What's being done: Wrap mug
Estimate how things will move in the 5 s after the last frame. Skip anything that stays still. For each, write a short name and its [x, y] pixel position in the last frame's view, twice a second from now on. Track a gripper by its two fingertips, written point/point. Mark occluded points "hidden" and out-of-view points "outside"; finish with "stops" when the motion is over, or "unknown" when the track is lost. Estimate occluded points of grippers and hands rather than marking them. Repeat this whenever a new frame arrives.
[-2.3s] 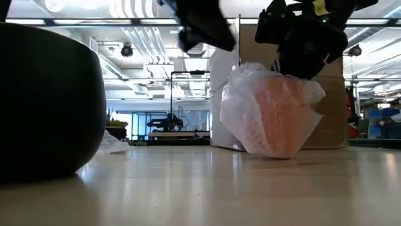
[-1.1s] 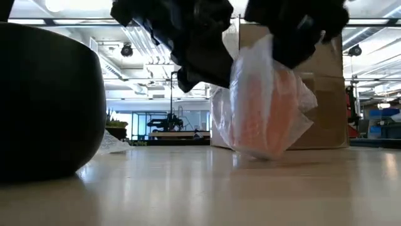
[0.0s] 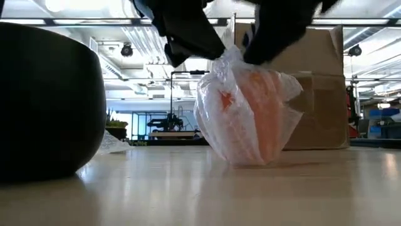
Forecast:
orange mug: [252, 117] [252, 117] [254, 117] [254, 117] [254, 117] [253, 117] [253, 117] [257, 110] [239, 113] [245, 114] [251, 115]
small bubble wrap sheet: [247, 109] [248, 111] [248, 111] [247, 110] [245, 111] [244, 111] [243, 110] [252, 99] [227, 106] [233, 107] [240, 108]
left gripper: [222, 57]/[217, 58] [222, 55]/[217, 55] [220, 56]/[215, 57] [216, 56]/[212, 57] [216, 56]/[211, 57] [216, 56]/[211, 57] [216, 56]/[212, 57] [217, 55]/[213, 56] [215, 54]/[211, 55] [202, 68]/[198, 68] [189, 82]/[185, 82]
right gripper: [249, 65]/[245, 63] [257, 89]/[252, 88] [251, 80]/[247, 79] [247, 72]/[243, 70] [257, 95]/[252, 93] [256, 87]/[252, 86] [252, 71]/[247, 69] [266, 97]/[262, 95] [248, 70]/[244, 68] [253, 80]/[249, 79] [258, 90]/[254, 89]

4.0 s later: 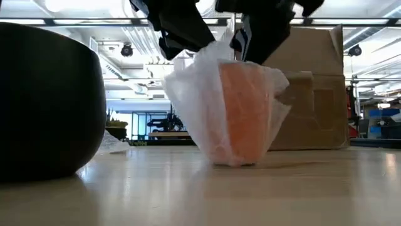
orange mug: [239, 113] [245, 114] [251, 115] [257, 116] [270, 116] [279, 116] [281, 116] [280, 116] [276, 116] [272, 116] [272, 116]
small bubble wrap sheet: [227, 106] [233, 107] [240, 108] [246, 109] [260, 110] [268, 110] [266, 109] [264, 110] stops
left gripper: [215, 54]/[211, 55] [202, 68]/[198, 68] [189, 82]/[185, 82] [176, 96]/[172, 96] [204, 72]/[200, 73] [223, 62]/[218, 63] [228, 73]/[223, 74] [228, 79]/[222, 80] [224, 80]/[219, 81] stops
right gripper: [248, 70]/[244, 68] [253, 80]/[249, 79] [258, 90]/[254, 89] [263, 100]/[259, 99] [267, 98]/[263, 96] [276, 90]/[271, 88] [291, 75]/[286, 74] [288, 69]/[282, 67] [272, 68]/[267, 66] [256, 67]/[252, 65] [260, 85]/[255, 84]

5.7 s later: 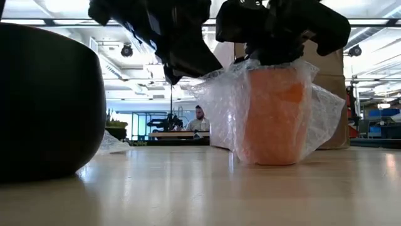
orange mug: [273, 116] [270, 116] [268, 116] [267, 116] [265, 116] [265, 116] [268, 116] [269, 116] [268, 116] [266, 115] [264, 115]
small bubble wrap sheet: [266, 111] [263, 111] [259, 111] [258, 111] [255, 112] [256, 112] [263, 111] [264, 110] [264, 110] [262, 110] [260, 109]
left gripper: [222, 77]/[217, 78] [221, 76]/[216, 77] [220, 76]/[215, 77] [219, 76]/[214, 78] [219, 77]/[214, 78] [219, 78]/[214, 79] [206, 90]/[200, 90] [206, 96]/[201, 96] [214, 95]/[209, 96] [215, 95]/[210, 95] [217, 88]/[212, 89]
right gripper: [267, 100]/[263, 99] [262, 84]/[258, 83] [266, 73]/[262, 71] [265, 71]/[261, 69] [255, 69]/[251, 67] [251, 76]/[247, 74] [260, 88]/[256, 86] [252, 66]/[247, 64] [250, 67]/[246, 65] [254, 84]/[249, 82] [258, 82]/[253, 80]

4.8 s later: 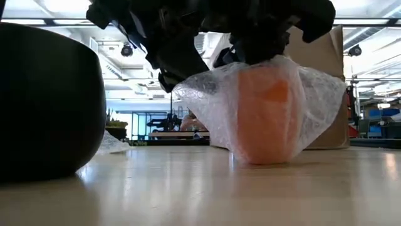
orange mug: [263, 114] [266, 115] [267, 115] [271, 114] [269, 114] [266, 116] [252, 117] [249, 115] [246, 111] [235, 108] [221, 112]
small bubble wrap sheet: [260, 109] [259, 109] [257, 109] [262, 105] [260, 105] [268, 100] [255, 99] [254, 98] [255, 99] [246, 100] [238, 104]
left gripper: [215, 92]/[210, 93] [220, 82]/[215, 82] [222, 80]/[217, 81] [227, 70]/[222, 72] [227, 73]/[222, 74] [226, 76]/[221, 77] [209, 75]/[204, 75] [197, 116]/[193, 116] [194, 132]/[189, 132] [182, 128]/[177, 129] [175, 122]/[170, 124]
right gripper: [252, 88]/[247, 86] [266, 73]/[262, 72] [296, 76]/[291, 74] [286, 64]/[281, 63] [284, 69]/[279, 68] [301, 109]/[296, 106] [285, 93]/[279, 91] [279, 87]/[274, 85] [271, 82]/[265, 80] [250, 81]/[245, 79] [237, 69]/[232, 68]

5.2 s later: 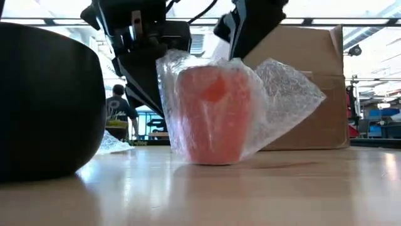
orange mug: [214, 115] [214, 116] [219, 98] [233, 30] hidden [260, 16] hidden hidden hidden hidden hidden
small bubble wrap sheet: [235, 107] [234, 107] [238, 91] [254, 28] hidden [266, 11] hidden hidden hidden hidden hidden
left gripper: [174, 120]/[169, 121] [172, 114]/[167, 115] [171, 111]/[166, 111] [172, 103]/[167, 104] [178, 98]/[173, 99] [183, 95]/[178, 96] [182, 94]/[177, 95] [181, 93]/[176, 94] [181, 93]/[176, 94] [161, 91]/[161, 93] [109, 86]/[124, 89]
right gripper: [235, 62]/[230, 61] [247, 68]/[226, 65] [240, 96]/[230, 85] [249, 23]/[241, 15] outside [253, 17]/[262, 16] [253, 55]/[262, 53] [254, 92]/[263, 91] [258, 74]/[268, 73] [261, 41]/[273, 41] outside

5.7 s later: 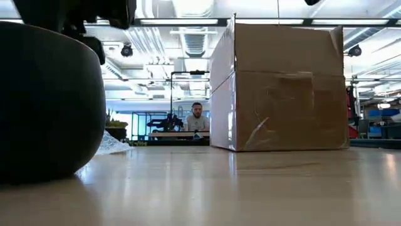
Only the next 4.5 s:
black mug: [28, 102] [38, 73] [54, 35] [69, 5] [81, 32] [92, 59] [84, 92] [68, 86] [48, 97] [26, 87]
large bubble wrap sheet: [44, 127] [44, 127] [44, 127] [49, 128] [87, 135] [125, 141] [125, 145] [106, 147] [97, 153] [118, 133]
left gripper: [41, 78]/[74, 85] outside outside outside outside [80, 41]/[88, 38] [78, 75]/[86, 72] [64, 70]/[73, 69] [46, 83]/[55, 83] [23, 75]/[33, 75]
right gripper: outside outside outside [103, 144]/[118, 145] [169, 138]/[175, 138] [235, 132]/[232, 131] [253, 123]/[247, 120] [202, 121]/[198, 119] [210, 155]/[205, 153] [266, 161]/[260, 159]

